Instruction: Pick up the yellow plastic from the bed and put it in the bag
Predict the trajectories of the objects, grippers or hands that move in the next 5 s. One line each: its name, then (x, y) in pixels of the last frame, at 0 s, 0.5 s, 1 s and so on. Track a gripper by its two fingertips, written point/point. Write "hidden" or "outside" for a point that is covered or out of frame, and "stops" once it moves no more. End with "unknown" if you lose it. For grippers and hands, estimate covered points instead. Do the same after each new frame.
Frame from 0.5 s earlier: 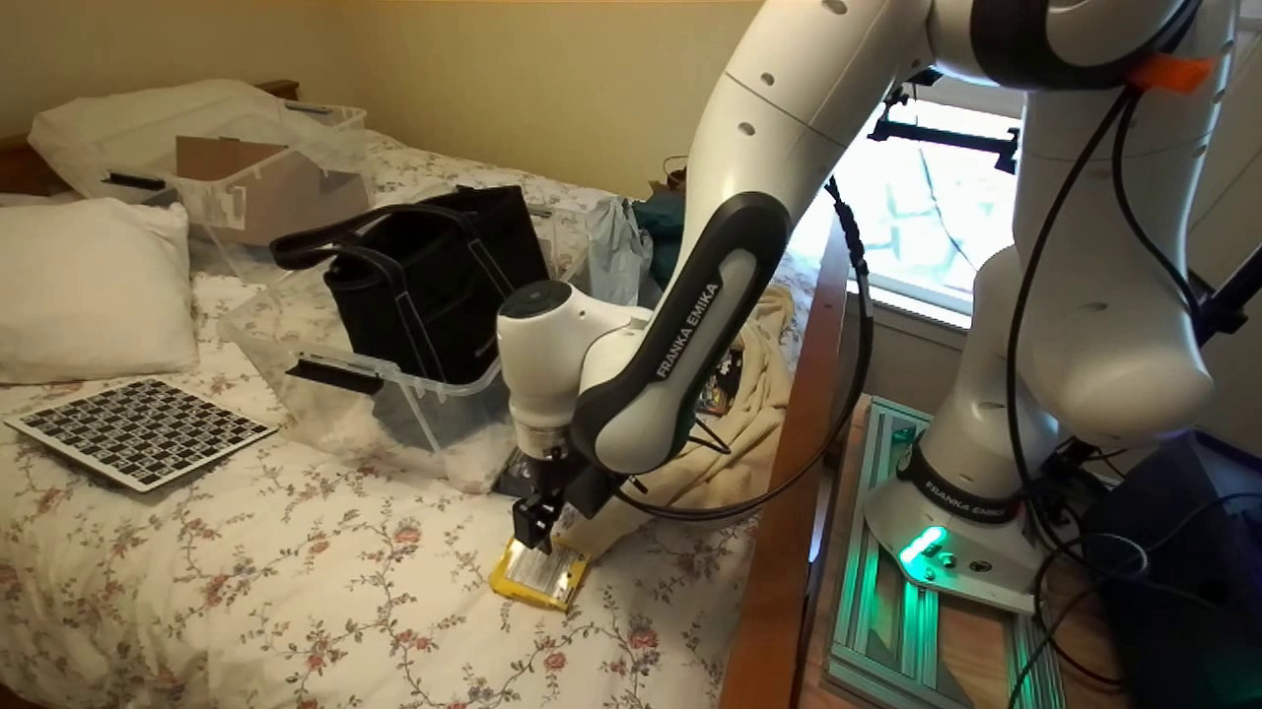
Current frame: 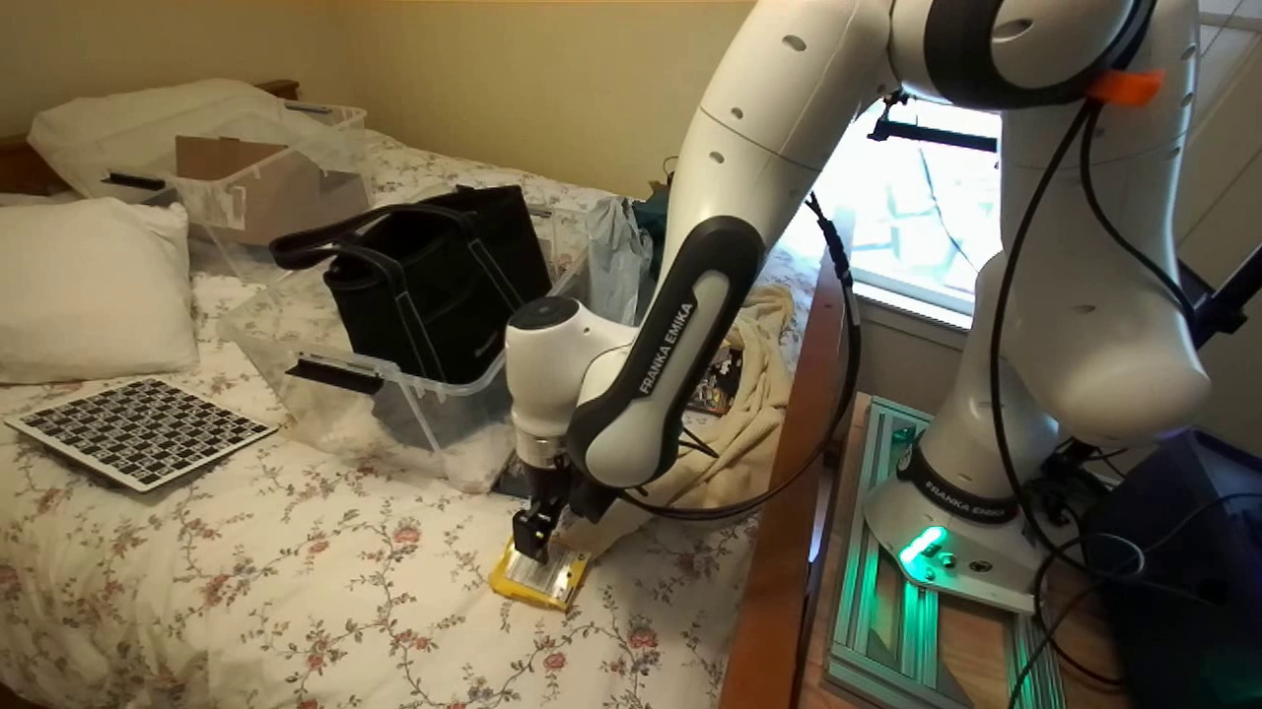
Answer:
yellow plastic package: (540, 571) (534, 570) (527, 568) (515, 560) (492, 537) (468, 515) (443, 486) (423, 432) (417, 371) (426, 322) (434, 297)
gripper: (576, 513)/(541, 557) (561, 537)/(547, 557) (551, 545)/(549, 548) (536, 543)/(535, 544) (515, 520)/(514, 521) (494, 493)/(493, 494) (471, 468)/(470, 469) (454, 418)/(452, 419) (444, 364)/(442, 365) (462, 305)/(460, 305) (463, 303)/(462, 303)

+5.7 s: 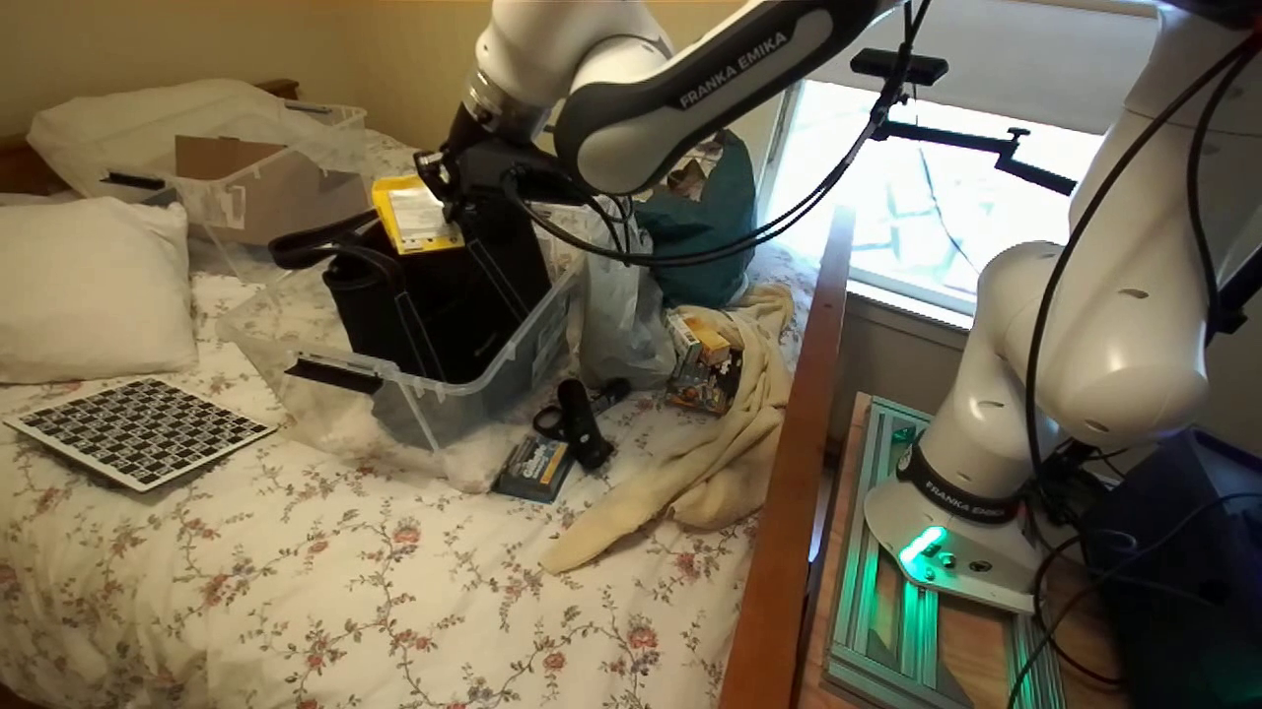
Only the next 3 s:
yellow plastic package: (418, 213) (397, 198) (388, 200) (385, 207) (383, 221) hidden hidden
gripper: (449, 215)/(447, 214) (426, 193)/(424, 193) (413, 197)/(411, 197) (415, 203)/(413, 203) (413, 212)/(407, 213) (424, 205)/(386, 209) (427, 202)/(366, 209)

